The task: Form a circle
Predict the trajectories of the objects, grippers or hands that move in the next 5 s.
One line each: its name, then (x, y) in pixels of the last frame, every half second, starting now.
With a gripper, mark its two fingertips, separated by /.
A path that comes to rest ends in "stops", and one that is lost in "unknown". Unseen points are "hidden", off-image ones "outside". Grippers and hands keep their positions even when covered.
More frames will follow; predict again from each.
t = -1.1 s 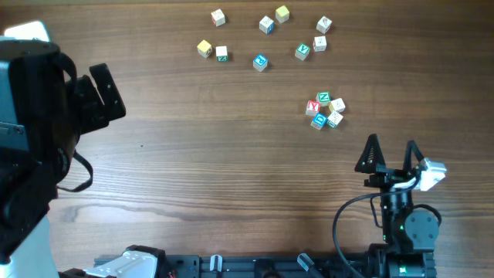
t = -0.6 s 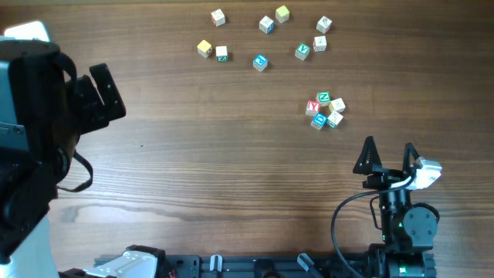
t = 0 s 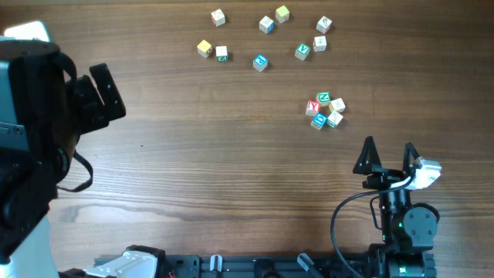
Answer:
robot's left gripper: (34, 97)/(101, 79) (34, 97)/(101, 79) (36, 95)/(103, 78) (40, 122)/(100, 100) (105, 148)/(148, 137) (111, 151)/(150, 140) (114, 154)/(155, 145) stops
robot's right gripper: (369, 138)/(405, 143) (369, 138)/(405, 143) (369, 138)/(405, 143) (368, 138)/(405, 143) (368, 138)/(405, 143) (368, 138)/(405, 143) (368, 138)/(405, 143) (368, 138)/(405, 143) (368, 138)/(405, 143) (355, 142)/(397, 140) (355, 142)/(397, 140)

